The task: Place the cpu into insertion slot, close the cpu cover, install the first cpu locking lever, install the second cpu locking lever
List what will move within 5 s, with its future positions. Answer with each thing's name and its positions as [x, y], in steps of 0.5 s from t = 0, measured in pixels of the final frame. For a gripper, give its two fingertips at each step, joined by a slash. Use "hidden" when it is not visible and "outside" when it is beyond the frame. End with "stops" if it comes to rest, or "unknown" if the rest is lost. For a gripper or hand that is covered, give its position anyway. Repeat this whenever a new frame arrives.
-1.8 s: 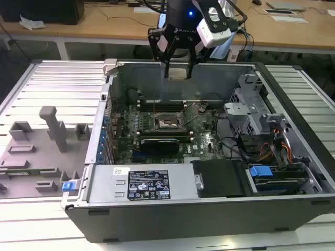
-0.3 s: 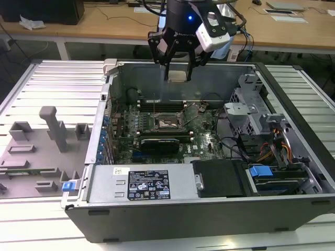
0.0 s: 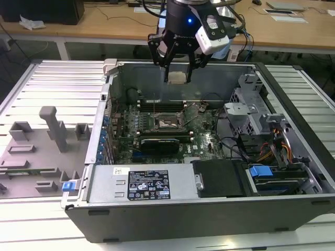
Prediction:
silver square CPU: [177, 78] [177, 83] [176, 87] [175, 90] [175, 94] [175, 95] [176, 96] [176, 97] [176, 98] stops
gripper: [186, 81]/[167, 80] [186, 84]/[167, 83] [185, 90]/[167, 89] [184, 92]/[167, 92] [184, 96]/[166, 95] [184, 97]/[167, 96] [185, 98]/[167, 96] [185, 100]/[168, 96] [185, 101]/[170, 96] [186, 103]/[171, 96] [186, 105]/[172, 97]

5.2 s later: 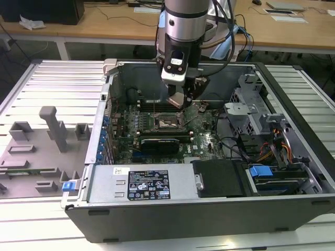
silver square CPU: [176, 100] [177, 101] [177, 102] [177, 103] [177, 104] [177, 105] [177, 107] [177, 108] [175, 110] [173, 111] [172, 113]
gripper: [186, 105]/[173, 97] [185, 107]/[174, 97] [185, 108]/[175, 98] [185, 110]/[177, 99] [184, 111]/[178, 99] [183, 112]/[179, 100] [182, 114]/[180, 103] [180, 116]/[178, 104] [179, 117]/[176, 105] [176, 118]/[174, 107] [174, 119]/[172, 108]

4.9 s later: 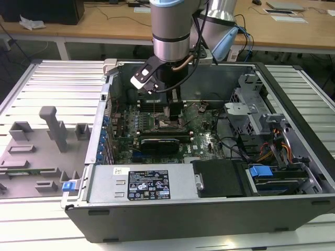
silver square CPU: [172, 112] [171, 114] [170, 116] [169, 117] [169, 118] [169, 119] stops
gripper: [174, 119]/[172, 108] [172, 120]/[171, 109] [171, 123]/[169, 112] [171, 124]/[169, 113] [170, 125]/[168, 114] [169, 126]/[168, 115] stops

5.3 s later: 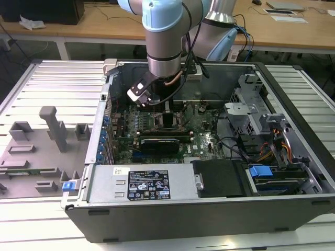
gripper: [168, 128]/[167, 115] [168, 125]/[167, 113] [169, 125]/[167, 112] [168, 122]/[168, 116] [168, 119]/[168, 119] [168, 119]/[168, 119] [169, 117]/[169, 116] [169, 112]/[169, 112] [170, 107]/[170, 107] stops

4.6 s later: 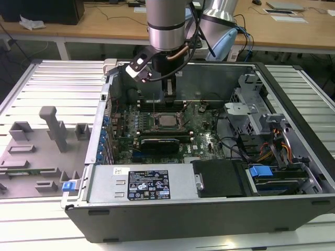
gripper: [170, 106]/[170, 106] [170, 106]/[170, 106] [170, 106]/[170, 106] [171, 106]/[171, 106] [176, 106]/[176, 106] [177, 105]/[177, 105] [177, 105]/[177, 105] [183, 106]/[183, 106] [186, 106]/[186, 106] [190, 106]/[190, 106] [196, 106]/[196, 106]

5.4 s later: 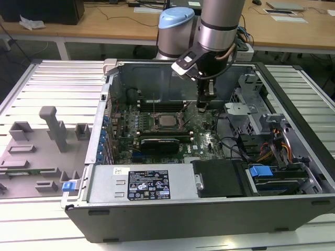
metal CPU socket cover: [189, 114] [189, 114] [189, 114] [189, 114] [189, 114] [187, 113] [185, 112] [182, 112] [176, 115] [169, 120] [169, 120]
gripper: [200, 107]/[200, 106] [202, 108]/[202, 108] [201, 109]/[201, 109] [201, 109]/[200, 109] [200, 109]/[200, 109] [197, 109]/[197, 108] [196, 109]/[196, 108] [192, 108]/[192, 108] [188, 107]/[188, 107] [185, 107]/[185, 107] [182, 107]/[182, 107]

